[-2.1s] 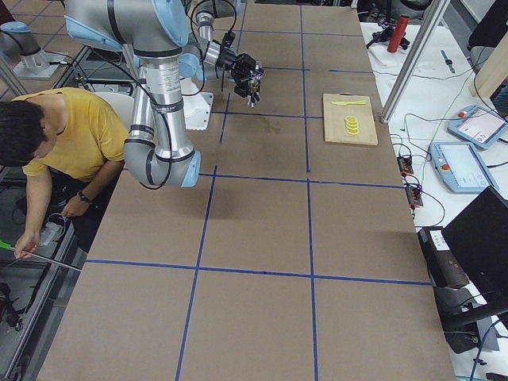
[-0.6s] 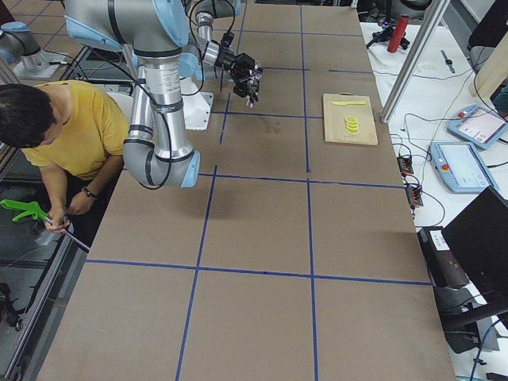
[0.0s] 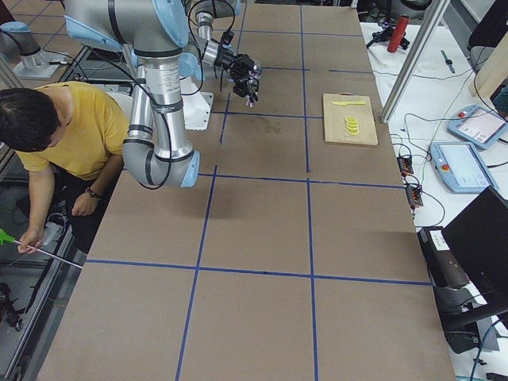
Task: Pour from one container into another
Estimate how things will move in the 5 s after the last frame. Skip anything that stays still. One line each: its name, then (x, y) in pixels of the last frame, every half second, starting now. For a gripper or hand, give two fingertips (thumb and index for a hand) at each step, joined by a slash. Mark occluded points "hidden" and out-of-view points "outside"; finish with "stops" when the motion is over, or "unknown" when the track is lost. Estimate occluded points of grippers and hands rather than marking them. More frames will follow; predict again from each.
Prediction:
steel jigger: (251, 96) (254, 94) (259, 88) (270, 76) (281, 63) (291, 48) (293, 40) (290, 38) (290, 35) (290, 33) (290, 31)
small clear glass cup: (255, 73) (256, 67) (258, 66) (263, 76) (269, 86) (275, 100) (278, 109) (280, 114) stops
green-handled reacher tool: (49, 254) (55, 231) (60, 218) (62, 228) (64, 239) (48, 242) (31, 226) (17, 200) (20, 200) (24, 204) (28, 206)
hand on the left: (22, 246)/(21, 252) (36, 218)/(34, 224) (48, 195)/(46, 201) (55, 183)/(52, 189) (62, 171)/(59, 177) (60, 172)/(56, 177) (56, 170)/(52, 175) (53, 163)/(49, 169) outside outside outside
hand on the right: (73, 210)/(75, 215) (73, 216)/(76, 224) (72, 221)/(76, 231) (67, 226)/(72, 235) (62, 231)/(68, 239) (50, 222)/(55, 229) (37, 205)/(40, 213) (24, 188)/(26, 196) (28, 187)/(31, 194) (34, 187)/(38, 193) (40, 187)/(45, 192)
robot's left gripper: (256, 102)/(253, 103) (256, 102)/(253, 103) (264, 96)/(260, 97) (277, 82)/(274, 84) (287, 65)/(285, 68) (298, 48)/(297, 51) (298, 40)/(298, 43) (294, 41)/(294, 43) (293, 36)/(292, 38) stops
robot's right gripper: (257, 77)/(261, 73) (257, 73)/(261, 71) (258, 70)/(262, 70) (263, 76)/(265, 79) (272, 89)/(273, 94) (279, 103)/(279, 108) (282, 115)/(283, 121) (284, 117)/(284, 124) stops

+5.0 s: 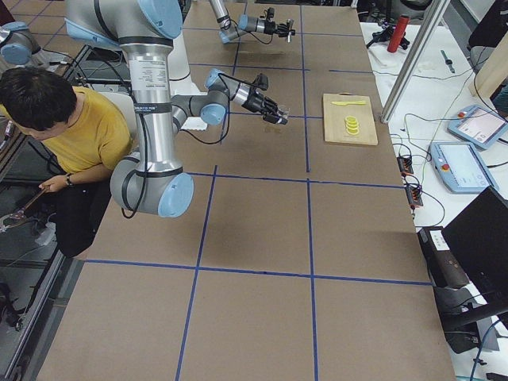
steel jigger: (290, 31) (288, 33) (287, 36) (286, 37) stops
green-handled reacher tool: (28, 206) (31, 206) (33, 207) (36, 212) (52, 229) (50, 234) (47, 240) (46, 249) (47, 252) (47, 253) (44, 258)
hand on the left: outside outside outside outside (29, 187)/(17, 193) (19, 191)/(7, 198) (12, 203)/(1, 210) (10, 219)/(0, 226) (11, 229)/(1, 236) (13, 235)/(3, 244) (10, 243)/(2, 251)
hand on the right: (40, 187)/(44, 192) (40, 187)/(46, 192) (40, 188)/(46, 193) (40, 196)/(47, 201) (52, 231)/(59, 235) (57, 239)/(63, 246) (63, 242)/(68, 250) (71, 247)/(76, 255) (74, 248)/(80, 255) (75, 245)/(80, 252) (76, 244)/(81, 251)
robot's left gripper: (293, 34)/(293, 36) (292, 39)/(291, 40) (291, 40)/(290, 42) (290, 43)/(289, 44) (289, 44)/(289, 45) (289, 44)/(288, 46) (289, 44)/(288, 46) (289, 43)/(288, 47) (287, 40)/(286, 47) (285, 37)/(283, 45) (281, 39)/(279, 47)

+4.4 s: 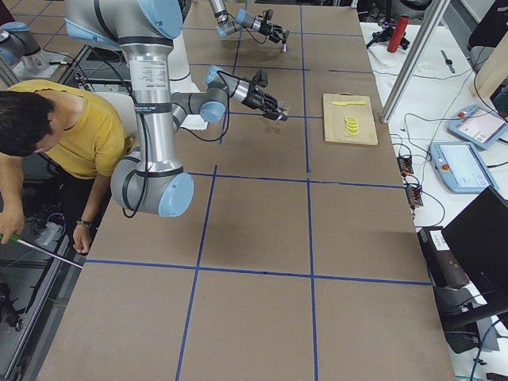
small clear glass cup: (283, 110) (282, 109) (282, 108) (282, 107) (283, 109) (284, 111) (284, 126) (283, 143) (282, 157) (279, 163) (276, 166)
green-handled reacher tool: (48, 252) (44, 257) (41, 262) (39, 264) (48, 246) (56, 229) (55, 226) (52, 225) (50, 224) (50, 221) (50, 230)
hand on the left: (14, 233)/(3, 242) (10, 241)/(2, 249) (7, 249)/(1, 257) (7, 252)/(2, 259) (21, 232)/(12, 238) (35, 212)/(22, 216) (44, 190)/(33, 195) (52, 167)/(44, 174) (57, 153)/(52, 160) (57, 154)/(52, 161) (41, 180)/(35, 187)
hand on the right: (75, 245)/(80, 252) (76, 244)/(81, 251) (77, 243)/(82, 250) (78, 242)/(81, 249) (71, 239)/(74, 247) (65, 236)/(67, 245) (57, 227)/(61, 235) (50, 218)/(54, 223) (44, 210)/(49, 214) (44, 207)/(50, 211) (50, 220)/(55, 225)
robot's left gripper: (285, 38)/(284, 45) (282, 39)/(280, 47) (276, 37)/(272, 44) (268, 28)/(264, 34) (269, 21)/(266, 27) (291, 14)/(288, 23) (309, 5)/(307, 13) (305, 5)/(303, 10) stops
robot's right gripper: (285, 113)/(287, 120) (285, 112)/(287, 118) (285, 111)/(286, 117) (285, 110)/(286, 117) (285, 112)/(286, 118) (287, 114)/(288, 120) (288, 122)/(289, 129) (288, 146)/(289, 153) (285, 159)/(285, 167) (281, 163)/(282, 171) (279, 165)/(280, 173)

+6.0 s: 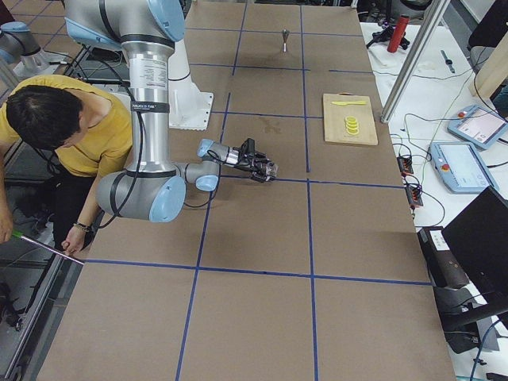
green-handled reacher tool: (49, 248) (48, 256) (47, 264) (46, 268) (46, 268) (47, 265) (47, 260) (40, 255) (33, 251) (25, 230) (16, 206)
hand on the left: (8, 234)/(0, 242) (13, 245)/(4, 252) (18, 255)/(7, 261) (21, 261)/(9, 267) (21, 261)/(9, 266) (24, 259)/(10, 263) (27, 255)/(11, 258) outside outside outside outside
hand on the right: (63, 245)/(66, 253) (63, 244)/(67, 252) (64, 242)/(67, 251) (65, 241)/(68, 250) (65, 241)/(69, 249) (67, 241)/(71, 247) (67, 241)/(73, 245) outside outside outside outside
robot's left gripper: (306, 2)/(305, 7) (306, 2)/(305, 7) (306, 2)/(305, 7) (306, 2)/(305, 7) (306, 3)/(305, 8) (305, 4)/(304, 10) (303, 6)/(301, 12) (294, 1)/(292, 8) outside/(287, 2) outside/(278, 2) outside/(272, 3)
robot's right gripper: (274, 166)/(275, 178) (268, 161)/(269, 176) (257, 161)/(259, 177) (249, 177)/(252, 195) (269, 191)/(273, 210) (307, 201)/(313, 222) (316, 225)/(327, 248) (297, 232)/(307, 258) (290, 231)/(302, 257) (283, 236)/(293, 263) (285, 235)/(294, 262)

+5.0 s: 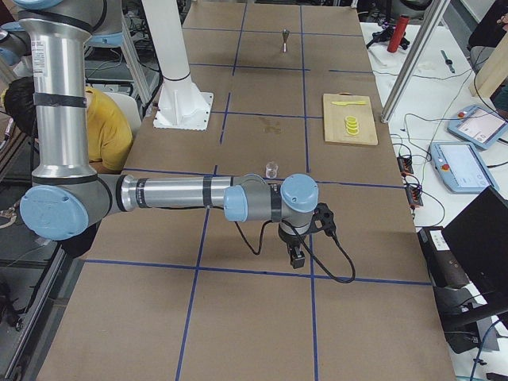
green-handled reacher tool: (16, 206) (18, 206) (19, 206) (20, 208) (20, 209) (23, 211) (28, 211) (28, 206) (28, 206) (30, 216) (36, 224)
robot's right gripper: (285, 236)/(293, 262) (289, 232)/(298, 258) (280, 229)/(287, 256) (278, 230)/(285, 256) (278, 230)/(285, 257) (278, 229)/(284, 256) (277, 229)/(283, 257) (276, 233)/(281, 261) stops

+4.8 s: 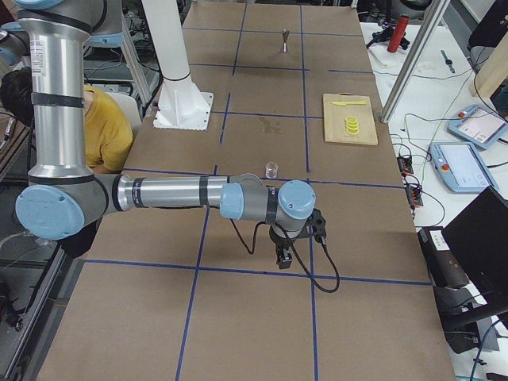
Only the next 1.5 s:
green-handled reacher tool: (32, 222) (44, 227) (56, 231) (68, 236)

